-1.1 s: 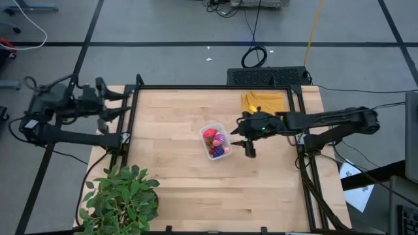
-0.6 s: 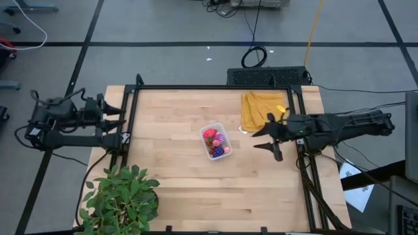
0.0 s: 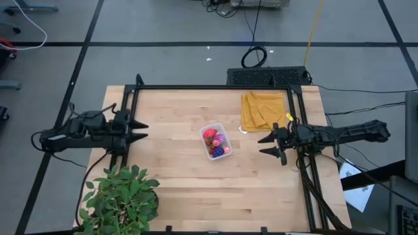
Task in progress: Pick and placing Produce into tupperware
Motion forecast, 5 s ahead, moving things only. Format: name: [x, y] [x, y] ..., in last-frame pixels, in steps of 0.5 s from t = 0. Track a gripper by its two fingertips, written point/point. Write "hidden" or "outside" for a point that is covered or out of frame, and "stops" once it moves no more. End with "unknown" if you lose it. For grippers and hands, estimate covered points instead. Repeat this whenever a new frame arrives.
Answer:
robot's left gripper: [149, 127]/[149, 135] [141, 121]/[141, 129] [155, 129]/[154, 136] [164, 131]/[164, 138] stops
robot's right gripper: [261, 150]/[259, 142] [268, 147]/[266, 139] [267, 149]/[265, 142] [268, 151]/[266, 143] [265, 151]/[262, 143] [263, 143]/[262, 135] stops

